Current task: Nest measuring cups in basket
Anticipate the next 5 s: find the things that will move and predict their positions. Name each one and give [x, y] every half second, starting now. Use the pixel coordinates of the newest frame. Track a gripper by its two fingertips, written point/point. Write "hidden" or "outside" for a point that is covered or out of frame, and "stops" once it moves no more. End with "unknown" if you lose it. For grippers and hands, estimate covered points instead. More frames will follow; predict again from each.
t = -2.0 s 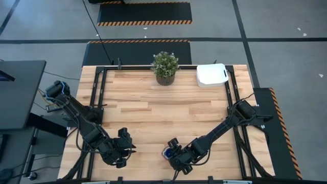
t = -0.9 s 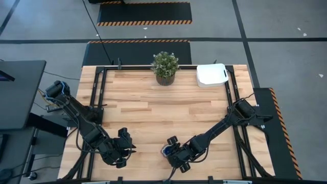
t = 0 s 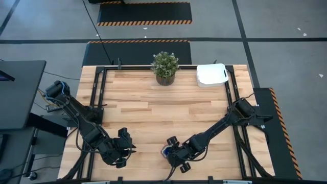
robot's right gripper: [172, 161]/[170, 155] [172, 161]/[170, 156] [174, 163]/[171, 158] [173, 160]/[170, 155] [174, 154]/[171, 149] [172, 152]/[169, 147] [172, 151]/[170, 148] [172, 151]/[170, 148] [172, 152]/[170, 149] stops

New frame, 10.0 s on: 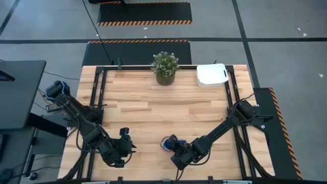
robot's right gripper: [173, 150]/[171, 147] [172, 150]/[170, 148] [172, 150]/[170, 148] [173, 150]/[171, 148] [173, 150]/[171, 148] [172, 147]/[171, 146] [169, 148]/[168, 147] [170, 153]/[168, 151] [169, 155]/[166, 153] [169, 160]/[167, 157] [168, 164]/[168, 164]

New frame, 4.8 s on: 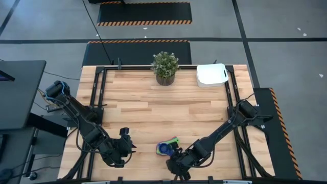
robot's right gripper: [169, 166]/[169, 165] [169, 164]/[169, 164] [175, 159]/[175, 159] [176, 149]/[176, 149] [174, 147]/[174, 147] [177, 158]/[176, 156] [178, 161]/[175, 155] [176, 157]/[171, 152] [175, 160]/[171, 156] [174, 161]/[170, 156] [172, 158]/[168, 152]

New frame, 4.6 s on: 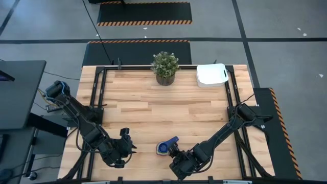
robot's right gripper: [174, 161]/[170, 156] [172, 157]/[168, 152] [172, 158]/[168, 152] [172, 158]/[168, 152] [171, 155]/[166, 151] [173, 156]/[165, 151] [173, 153]/[166, 150] [172, 151]/[164, 149] [173, 149]/[165, 148] [172, 148]/[163, 147] [171, 147]/[163, 147]

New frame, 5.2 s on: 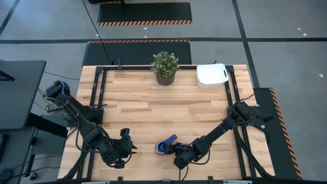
stack of colorful measuring cups: [163, 146] [163, 146] [162, 146] [162, 146] [161, 146] [161, 146] [163, 143] [167, 134] [174, 123] [188, 105] [197, 92]
robot's left gripper: [137, 149]/[137, 153] [137, 149]/[137, 153] [137, 149]/[137, 153] [137, 149]/[137, 153] [137, 149]/[137, 153] [137, 149]/[137, 153] [137, 149]/[137, 153] [140, 145]/[140, 149] [143, 139]/[143, 143] [145, 134]/[146, 138] [150, 127]/[150, 130]
robot's right gripper: [170, 147]/[163, 147] [167, 148]/[163, 147] [167, 147]/[164, 147] [166, 147]/[163, 147] [166, 147]/[163, 147] [166, 147]/[163, 146] [167, 145]/[164, 145] [171, 137]/[168, 136] [179, 127]/[177, 123] [191, 111]/[190, 107] [203, 95]/[201, 91]

